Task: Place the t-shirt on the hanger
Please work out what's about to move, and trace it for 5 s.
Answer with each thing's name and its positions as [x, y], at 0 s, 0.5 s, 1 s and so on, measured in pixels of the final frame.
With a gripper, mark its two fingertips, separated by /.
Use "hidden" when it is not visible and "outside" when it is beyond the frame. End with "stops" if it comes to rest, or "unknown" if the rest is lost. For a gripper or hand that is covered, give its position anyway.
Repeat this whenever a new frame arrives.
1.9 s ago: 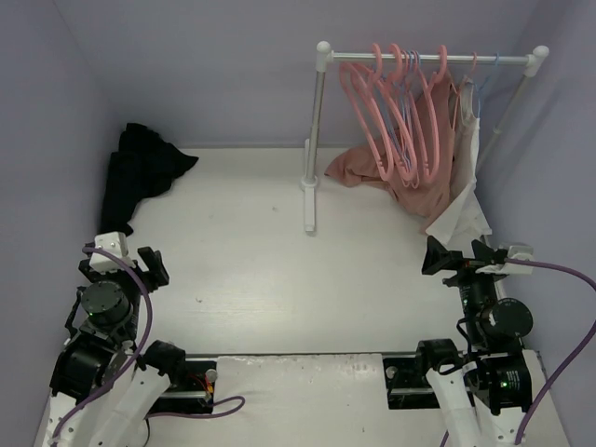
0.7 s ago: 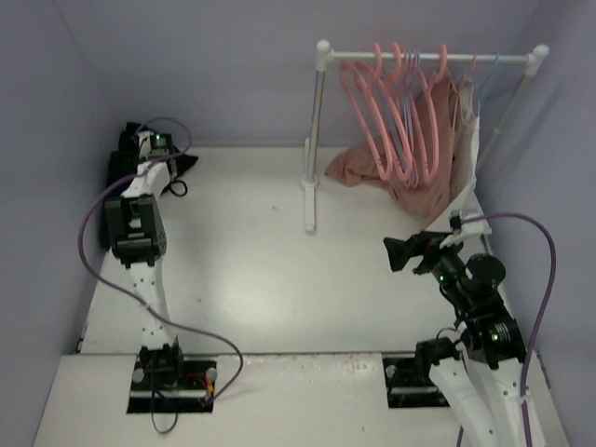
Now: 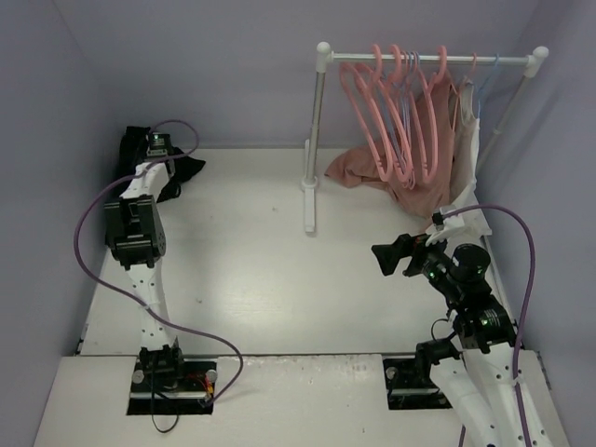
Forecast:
black t-shirt: [145, 173] [238, 174] [266, 237] [282, 276] [282, 276] [279, 260] [273, 220] [256, 155] [260, 170] [264, 189] [266, 238]
robot's left gripper: [155, 185]/[155, 185] [196, 164]/[203, 164] [198, 244]/[224, 244] [223, 224]/[248, 226] [232, 237]/[248, 242] [244, 249]/[244, 249] [233, 230]/[233, 230] [196, 118]/[196, 118] [197, 120]/[197, 120] [199, 113]/[199, 113] [225, 201]/[225, 201]
robot's right gripper: [373, 245]/[401, 238] [370, 237]/[397, 229] [322, 258]/[344, 248] [299, 263]/[310, 257] [282, 250]/[297, 244] [277, 253]/[287, 250] [298, 225]/[298, 225] [317, 123]/[317, 123] [305, 125]/[305, 125] [284, 93]/[284, 93] [291, 204]/[291, 203]

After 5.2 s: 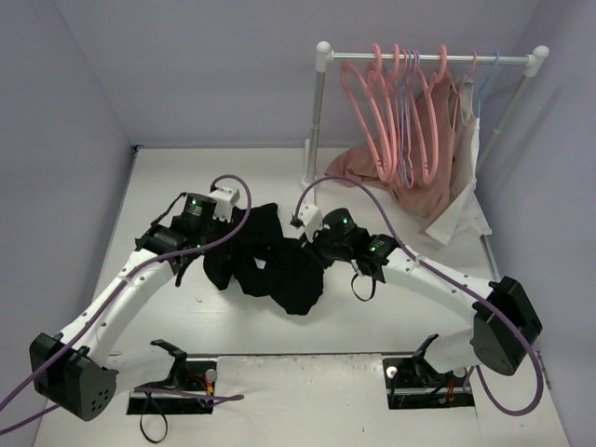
black t-shirt: [266, 261] [267, 265] [267, 264] [259, 222] [254, 209] [257, 236] [259, 259] [258, 270] stops
robot's left gripper: [228, 246]/[233, 247] [244, 250]/[259, 258] [260, 253]/[272, 263] [244, 194]/[244, 194] [177, 118]/[177, 118] [223, 188]/[223, 188] [200, 267]/[223, 266] [208, 250]/[233, 249] [222, 264]/[247, 267] [206, 231]/[232, 232] [195, 231]/[221, 232]
robot's right gripper: [309, 252]/[309, 252] [316, 270]/[316, 270] [315, 271]/[315, 271] [311, 237]/[311, 237] [325, 81]/[325, 81] [296, 187]/[296, 187] [309, 272]/[314, 267] [303, 246]/[321, 234] [299, 270]/[316, 263] [324, 175]/[342, 168] [361, 103]/[378, 95]

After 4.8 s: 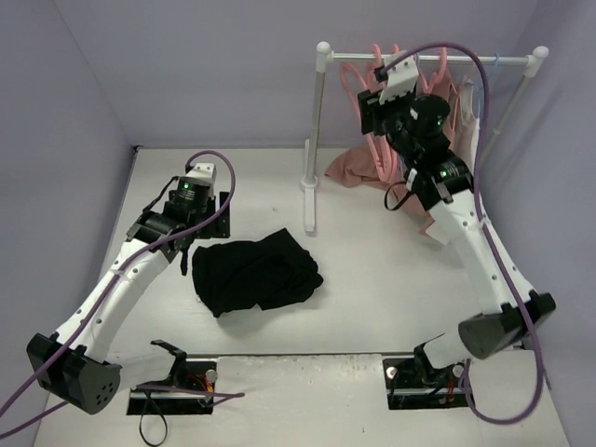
black t-shirt: [256, 273] [256, 273] [256, 273] [256, 273] [256, 273] [256, 273] [256, 273] [255, 269] [254, 264] [245, 257] [245, 256]
pink plastic hanger: [369, 115] [364, 115] [366, 107] [373, 114] [369, 189] [361, 216] [361, 220] [350, 228] [335, 239] [321, 253] [312, 261]
robot's left gripper: [196, 224]/[223, 225] [193, 231]/[219, 233] [194, 231]/[220, 233] [194, 231]/[221, 233] [223, 252]/[249, 258] [240, 293]/[263, 303] [236, 294]/[249, 299] [231, 274]/[231, 274] [219, 224]/[219, 224] [221, 216]/[221, 216] [223, 216]/[223, 216]
robot's right gripper: [361, 101]/[381, 93] [353, 118]/[367, 111] [363, 113]/[363, 112] [375, 112]/[376, 111] [376, 196]/[376, 196] [365, 223]/[366, 223] [367, 226]/[368, 226] [362, 231]/[363, 231] [349, 247]/[349, 246] [337, 257]/[337, 257] [326, 264]/[326, 263]

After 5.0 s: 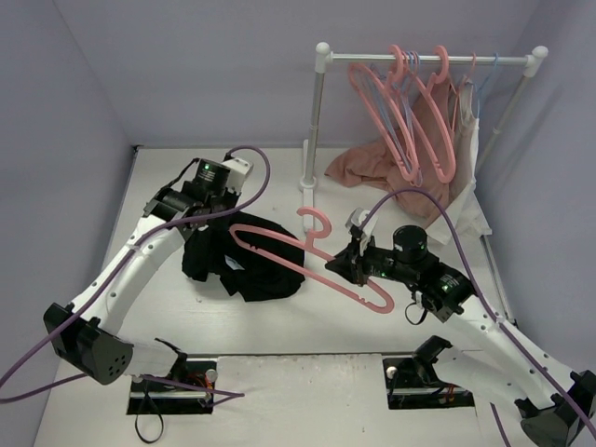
black t-shirt: [245, 256] [245, 257] [245, 251] [228, 230] [229, 239] [224, 234] [224, 237] [218, 240] stops
pink plastic hanger: [312, 261] [310, 262] [298, 251] [292, 212] [293, 232] [289, 211] [285, 227] [280, 219] [283, 223] [282, 220] [282, 228]
robot's left gripper: [223, 216]/[223, 216] [223, 223]/[223, 223] [238, 211]/[238, 211] [237, 170]/[237, 170] [242, 210]/[242, 210] [245, 182]/[245, 182] [252, 203]/[252, 203] [253, 184]/[253, 184] [261, 213]/[261, 213] [232, 177]/[254, 199] [224, 185]/[241, 212]
robot's right gripper: [326, 263]/[326, 263] [325, 262]/[326, 262] [310, 259]/[310, 258] [300, 207]/[301, 207] [305, 238]/[305, 237] [298, 210]/[298, 210] [294, 243]/[294, 243] [291, 219]/[291, 219] [291, 227]/[291, 227] [296, 224]/[296, 224] [293, 234]/[293, 233]

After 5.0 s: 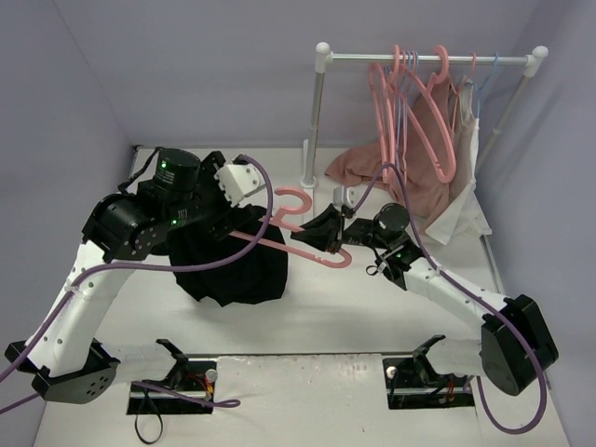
black t-shirt: [221, 244] [221, 250] [219, 255] [218, 259] [217, 262] [220, 261] [220, 262] [217, 267] [222, 264] [223, 272] [223, 272]
pink plastic hanger: [282, 229] [280, 234] [279, 236] [278, 237] [274, 232] [251, 213] [235, 203] [231, 207] [238, 207] [233, 216] [231, 217]
robot's left gripper: [225, 187]/[240, 214] [226, 203]/[234, 230] [233, 226]/[233, 229] [244, 230]/[245, 238] [244, 234]/[244, 234] [232, 217]/[232, 218] [225, 213]/[226, 213] [223, 218]/[223, 219] [224, 221]/[224, 222] [224, 230]/[224, 230] [225, 231]/[225, 231]
robot's right gripper: [292, 234]/[292, 234] [291, 238]/[291, 237] [291, 241]/[291, 241] [288, 242]/[288, 241] [287, 233]/[287, 230] [303, 206]/[317, 192] [247, 252]/[260, 243] [237, 238]/[237, 238] [290, 206]/[290, 206] [278, 233]/[293, 223] [257, 239]/[268, 229]

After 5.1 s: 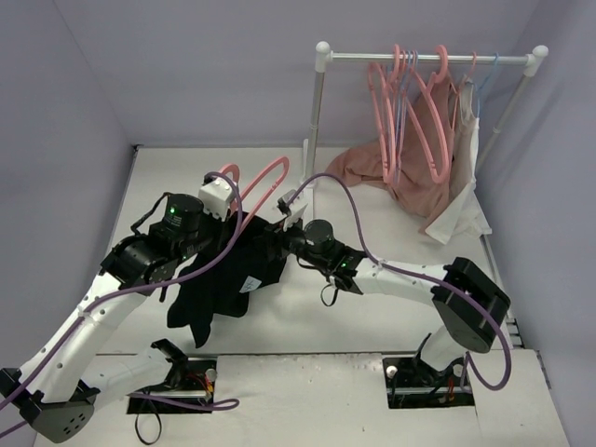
black t-shirt: [223, 272] [223, 274] [222, 275] [224, 272] [233, 266] [239, 263] [248, 258] [242, 264] [239, 273] [236, 274] [232, 273]
pink plastic hanger: [231, 217] [231, 218] [230, 217] [232, 218] [247, 216] [254, 215] [259, 211] [259, 212] [258, 218] [268, 226] [283, 237]
robot's left gripper: [225, 231]/[225, 231] [226, 231]/[226, 232] [225, 233]/[225, 233] [224, 234]/[225, 234] [228, 236]/[229, 236] [228, 233]/[228, 233] [231, 231]/[231, 231] [235, 233]/[236, 233] [238, 237]/[238, 237] [245, 248]/[245, 249] [254, 248]/[254, 249]
robot's right gripper: [255, 240]/[268, 230] [239, 241]/[259, 228] [246, 231]/[256, 226] [276, 212]/[276, 212] [295, 202]/[295, 202] [311, 201]/[311, 201] [322, 198]/[322, 198] [314, 213]/[328, 207] [329, 203]/[347, 178] [308, 223]/[314, 192] [289, 235]/[289, 225]

